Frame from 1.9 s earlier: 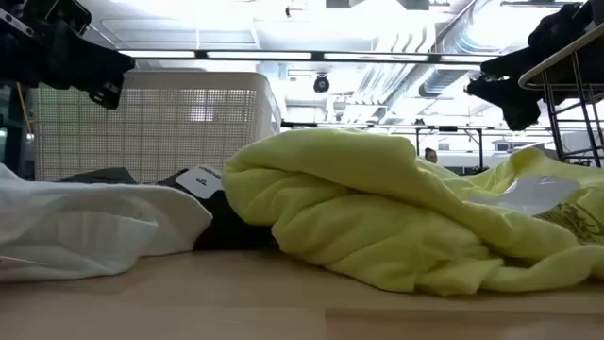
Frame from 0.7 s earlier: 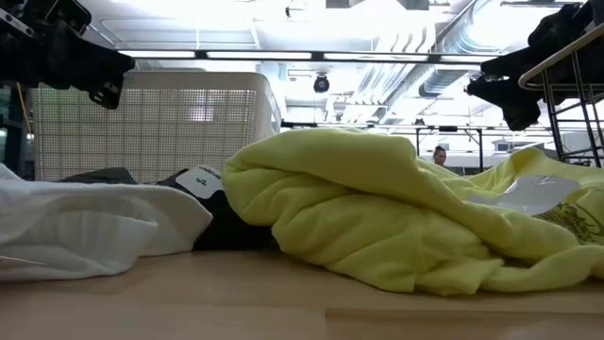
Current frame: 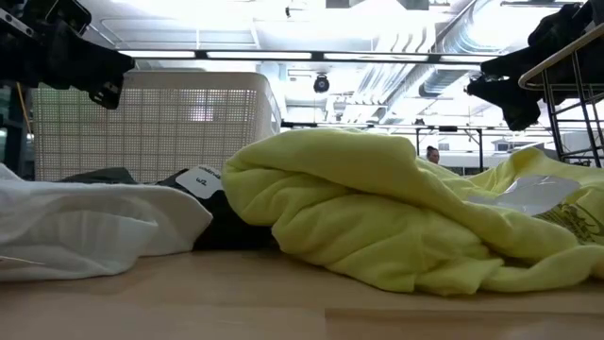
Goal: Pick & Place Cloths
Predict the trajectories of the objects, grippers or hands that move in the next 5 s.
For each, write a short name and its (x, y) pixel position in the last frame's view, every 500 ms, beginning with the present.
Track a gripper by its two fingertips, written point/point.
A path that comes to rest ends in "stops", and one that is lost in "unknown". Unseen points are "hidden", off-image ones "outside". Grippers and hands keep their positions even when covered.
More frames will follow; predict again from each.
robot's right gripper: (478, 73)/(466, 92) (478, 73)/(466, 92) (478, 73)/(466, 92) (478, 73)/(466, 92) (478, 73)/(466, 92) (476, 72)/(465, 91) (470, 60)/(463, 82) (455, 59)/(453, 76) (441, 117)/(434, 116) (429, 151)/(415, 142) (390, 156)/(398, 155)

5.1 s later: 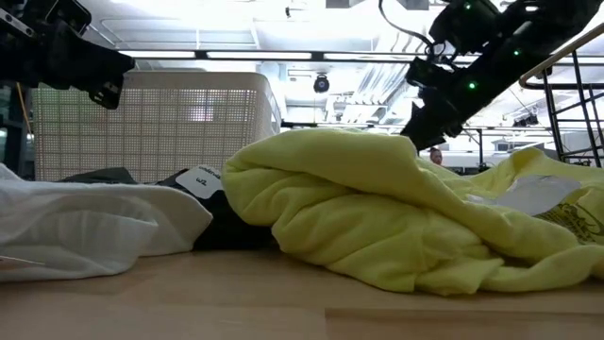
white lace garment: hidden hidden hidden hidden (357, 74) (369, 67) (388, 57) (394, 49) (394, 65) (394, 71) (393, 70)
robot's left gripper: (131, 62)/(130, 61) (131, 62)/(130, 61) (131, 62)/(130, 61) (131, 62)/(130, 61) (131, 62)/(130, 61) (131, 62)/(130, 61) (131, 65)/(130, 64) (131, 10)/(130, 9) outside outside outside
robot's right gripper: (384, 152)/(396, 154) (372, 175)/(397, 187) (376, 186)/(395, 199) (364, 164)/(364, 165) (364, 49)/(364, 51) outside outside outside outside outside outside

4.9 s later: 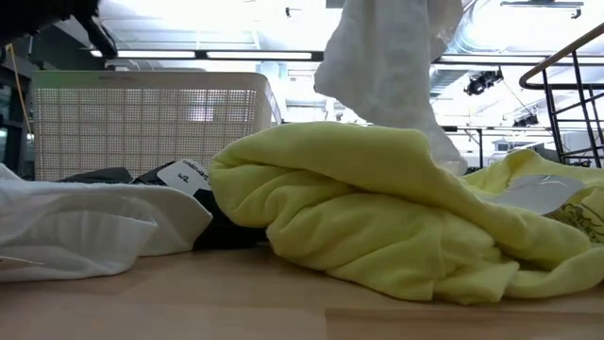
white lace garment: (391, 70) (400, 70) (394, 64) (385, 62) (343, 59) (342, 49) (293, 60) (322, 55) (329, 53) (323, 52) (316, 50)

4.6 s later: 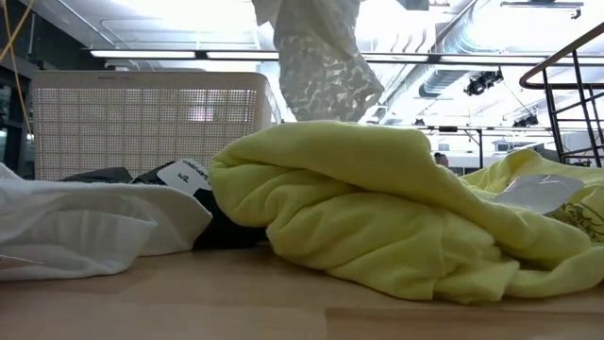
white lace garment: (322, 52) (315, 50) (308, 48) (265, 49) (213, 51) hidden hidden hidden hidden hidden hidden
robot's left gripper: outside outside outside outside outside outside (211, 51)/(214, 50) (203, 94)/(206, 93) (201, 128)/(204, 128) (208, 158)/(210, 158) (205, 181)/(205, 181)

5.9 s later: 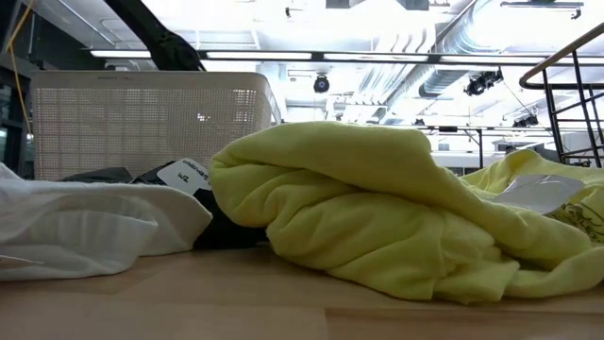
robot's left gripper: (183, 197)/(188, 198) (189, 161)/(197, 160) (213, 103)/(221, 97) (215, 32)/(222, 20) outside outside outside outside outside stops
robot's right gripper: outside outside outside outside outside outside outside/(350, 2) (335, 54)/(385, 90) (348, 112)/(400, 128) (347, 120)/(404, 134) (356, 143)/(439, 156)

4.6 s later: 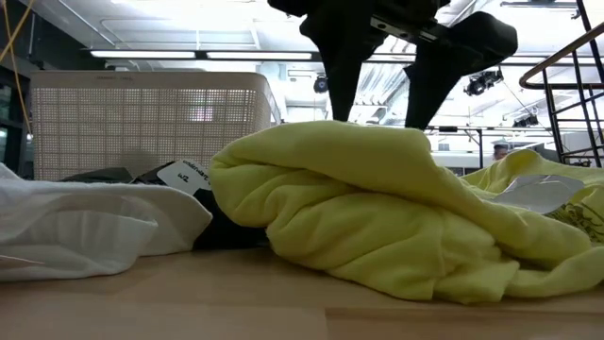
yellow printed shirt: (406, 213) (409, 213) (416, 210) (421, 203) (423, 192) (427, 177) (428, 162) (413, 158) (386, 186) (382, 197) (393, 211)
robot's right gripper: (345, 121)/(409, 137) (363, 165)/(447, 175) (384, 180)/(448, 187) (416, 182)/(433, 184) (398, 151)/(399, 151) (393, 120)/(394, 120) (377, 3)/(378, 3) outside (395, 57)/(396, 59) (327, 65)/(346, 94) (346, 204)/(370, 208)

